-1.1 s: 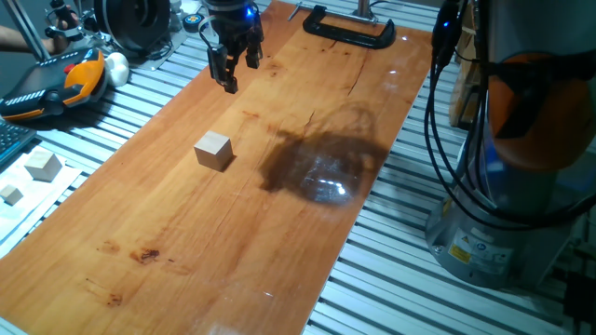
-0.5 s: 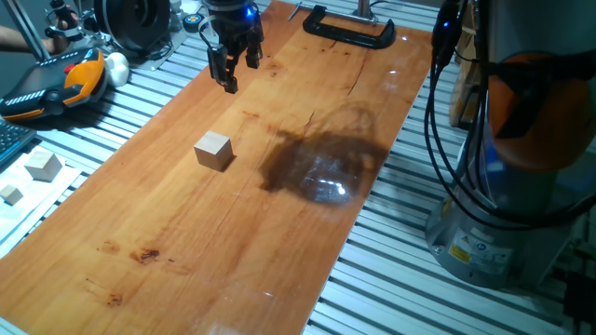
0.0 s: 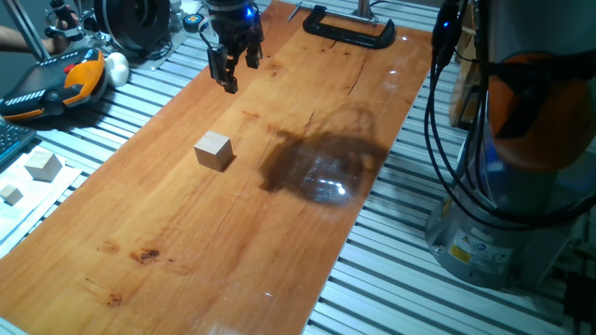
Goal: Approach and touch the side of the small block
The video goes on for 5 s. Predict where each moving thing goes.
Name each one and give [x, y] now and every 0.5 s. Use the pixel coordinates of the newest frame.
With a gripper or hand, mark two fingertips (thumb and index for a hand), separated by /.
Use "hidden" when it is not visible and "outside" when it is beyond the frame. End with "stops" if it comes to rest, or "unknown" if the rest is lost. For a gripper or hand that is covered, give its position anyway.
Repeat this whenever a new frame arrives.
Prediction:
gripper: [230, 88]/[253, 65] [236, 89]/[250, 70] [243, 85]/[246, 77] stops

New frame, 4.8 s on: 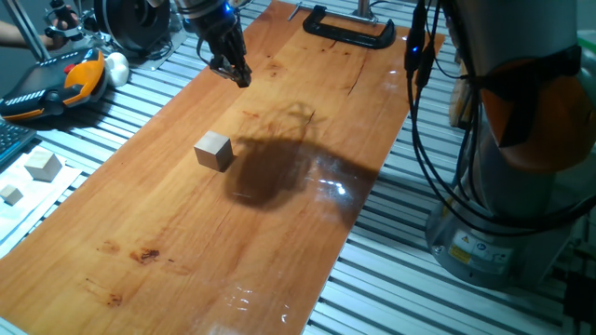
human hand: [63, 25]/[73, 17] [49, 13]/[62, 8] [38, 9]/[50, 4] [31, 7]/[41, 2] [30, 3]/[42, 1] [35, 12]/[48, 7] [36, 19]/[51, 13] [36, 21]/[51, 15] [36, 22]/[51, 17] [36, 20]/[51, 14] [34, 16]/[49, 10]
gripper: [244, 81]/[244, 81] [243, 82]/[243, 82] [243, 82]/[243, 82] [240, 81]/[240, 81] [228, 94]/[228, 94] [223, 111]/[223, 111] [224, 124]/[224, 124] [223, 128]/[223, 128] [223, 133]/[223, 133] [222, 131]/[222, 131] [225, 114]/[225, 114]

